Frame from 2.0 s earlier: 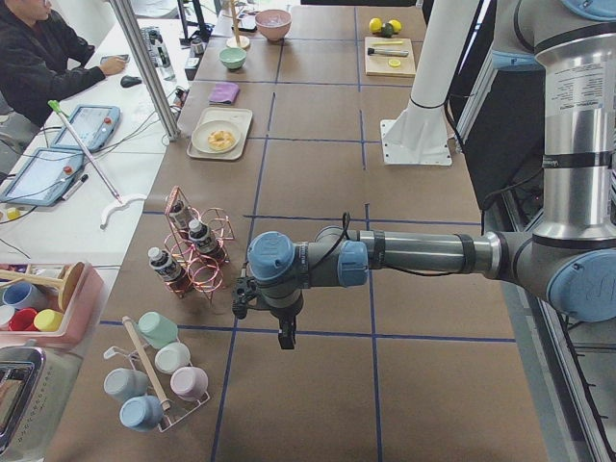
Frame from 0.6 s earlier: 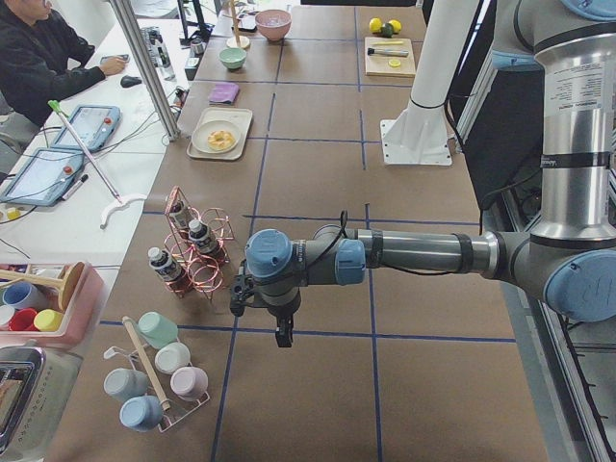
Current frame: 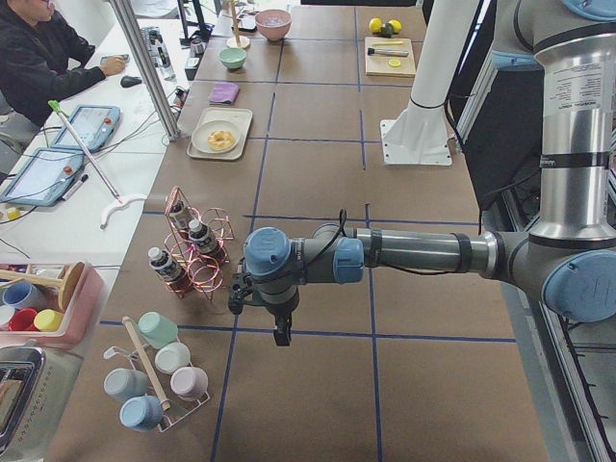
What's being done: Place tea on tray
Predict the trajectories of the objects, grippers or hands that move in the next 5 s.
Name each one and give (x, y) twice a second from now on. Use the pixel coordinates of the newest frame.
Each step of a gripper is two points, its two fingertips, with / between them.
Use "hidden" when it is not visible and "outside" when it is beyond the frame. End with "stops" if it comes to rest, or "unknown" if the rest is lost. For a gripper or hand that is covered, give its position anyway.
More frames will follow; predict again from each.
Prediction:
robot's left gripper: (287, 339)/(290, 304) (271, 314)/(277, 280) (244, 280)/(255, 248) (227, 248)/(239, 219) (213, 233)/(223, 207) (203, 227)/(212, 202) (193, 234)/(202, 209) (190, 235)/(199, 213) (190, 232)/(197, 216) stops

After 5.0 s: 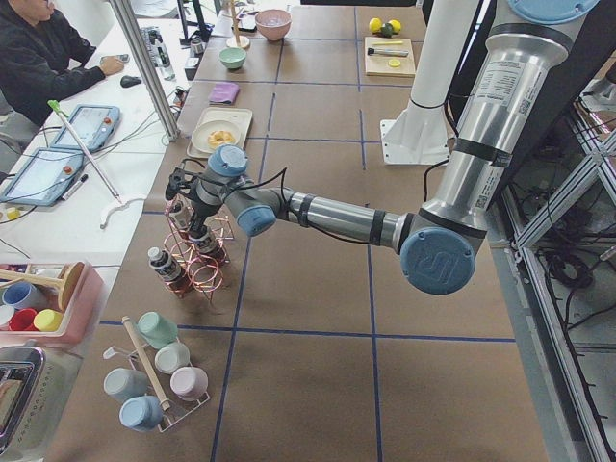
tea bottle with white cap: (206, 242) (206, 242) (205, 236) (204, 230) (202, 222) (201, 213) (201, 204) (220, 195) (239, 180) (257, 161) (275, 142)
robot's left gripper: (191, 234)/(197, 219) (192, 232)/(196, 222) (192, 230)/(195, 220) (189, 221)/(192, 211) (185, 207)/(188, 197) (177, 203)/(181, 193) (186, 185)/(189, 175) (205, 177)/(208, 167) (233, 163)/(236, 154) (251, 137)/(253, 130) (266, 122)/(268, 115)

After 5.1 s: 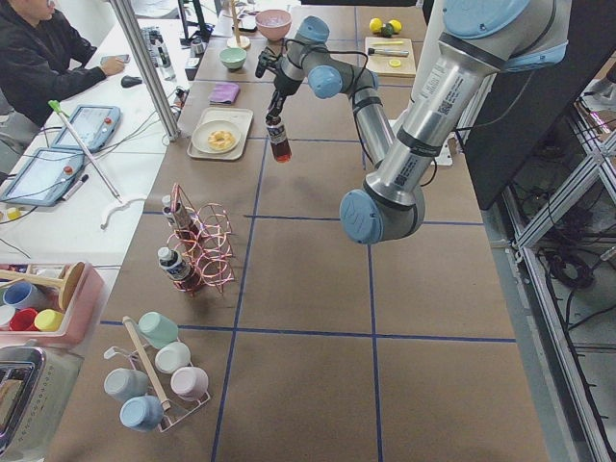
tea bottle with white cap: (278, 139) (283, 130) (288, 122) (292, 120) (296, 121) stops
robot's left gripper: (268, 120)/(270, 113) (275, 109)/(276, 102) (281, 104)/(282, 98) (286, 103)/(287, 97) (289, 104)/(290, 98) (289, 106)/(292, 93) (289, 103)/(293, 87) (276, 100)/(280, 84) (262, 121)/(268, 105) (271, 147)/(277, 131) (272, 174)/(279, 157)
robot's right gripper: (302, 4)/outside (302, 4)/outside (302, 4)/outside (302, 4)/outside (302, 4)/outside (302, 4)/outside (298, 3)/outside (286, 3)/outside (282, 9)/(283, 2) (280, 18)/(282, 12) (282, 37)/(285, 31)

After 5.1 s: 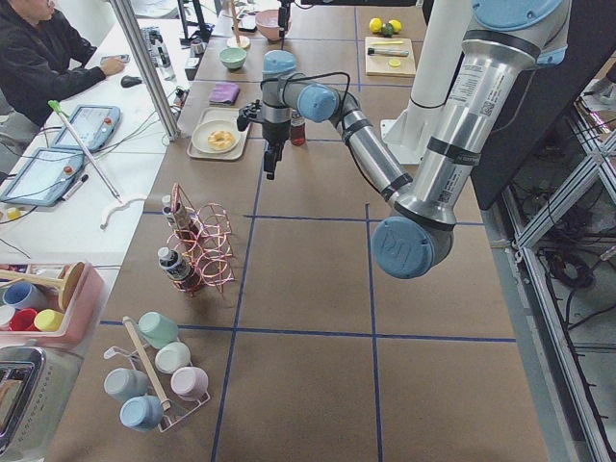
tea bottle with white cap: (297, 121) (297, 121) (297, 121) (297, 121) (297, 121) (297, 121) (297, 121) (296, 121) (292, 117) (278, 108) (257, 97)
robot's left gripper: (271, 180)/(278, 162) (263, 214)/(273, 194) (257, 240)/(270, 216) (261, 253)/(273, 227) stops
robot's right gripper: (283, 41)/(286, 35) (289, 58)/(292, 51) (293, 77)/(295, 67) (291, 94)/(294, 82) (297, 104)/(299, 91) (297, 107)/(299, 96) (297, 107)/(298, 100) (296, 106)/(297, 101) (294, 104)/(294, 98) (279, 91)/(281, 86) (251, 80)/(253, 75)

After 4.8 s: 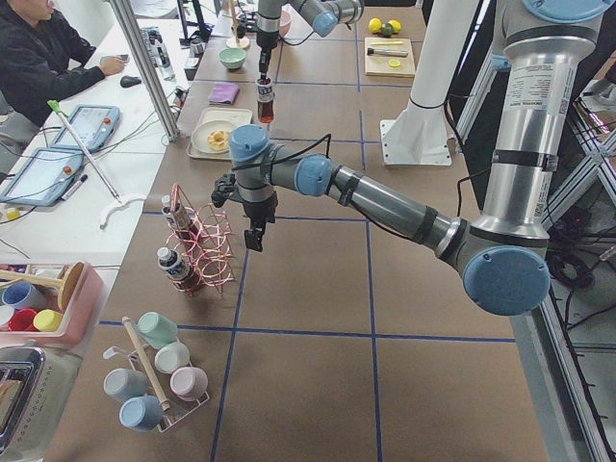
tea bottle with white cap: (265, 99) (245, 93) (230, 90) (225, 94) (220, 98) stops
robot's left gripper: (259, 250)/(271, 224) (259, 249)/(271, 223) (259, 247)/(271, 220) (259, 246)/(270, 220) (259, 246)/(270, 220) (259, 246)/(270, 220) (259, 246)/(270, 220) (259, 246)/(270, 220) (259, 247)/(270, 220) (257, 248)/(268, 221) (254, 262)/(264, 234)
robot's right gripper: (264, 82)/(265, 77) (236, 73)/(238, 69) (225, 74)/(227, 69) (221, 77)/(223, 72) (218, 81)/(219, 76) (217, 82)/(219, 77) (218, 84)/(220, 77) (215, 83)/(219, 71) (221, 61)/(225, 52) (253, 31)/(252, 22) (282, 10)/(278, 3)

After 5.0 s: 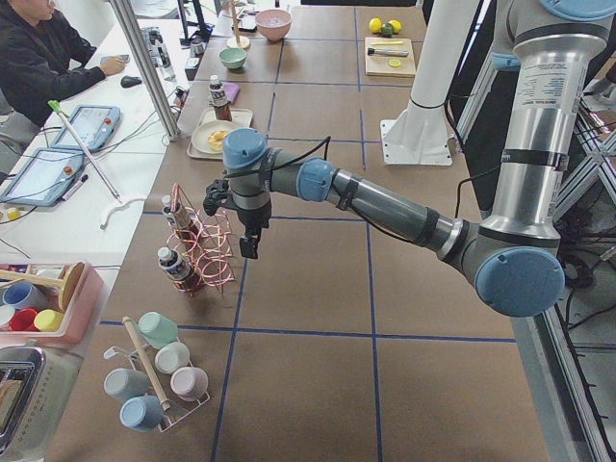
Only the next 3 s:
robot's left gripper: (254, 258)/(265, 230) (254, 321)/(263, 287) (269, 351)/(274, 314) (269, 347)/(274, 310) stops
robot's right gripper: (279, 11)/(275, 3) (300, 6)/outside (312, 7)/(311, 1) (319, 3)/outside stops

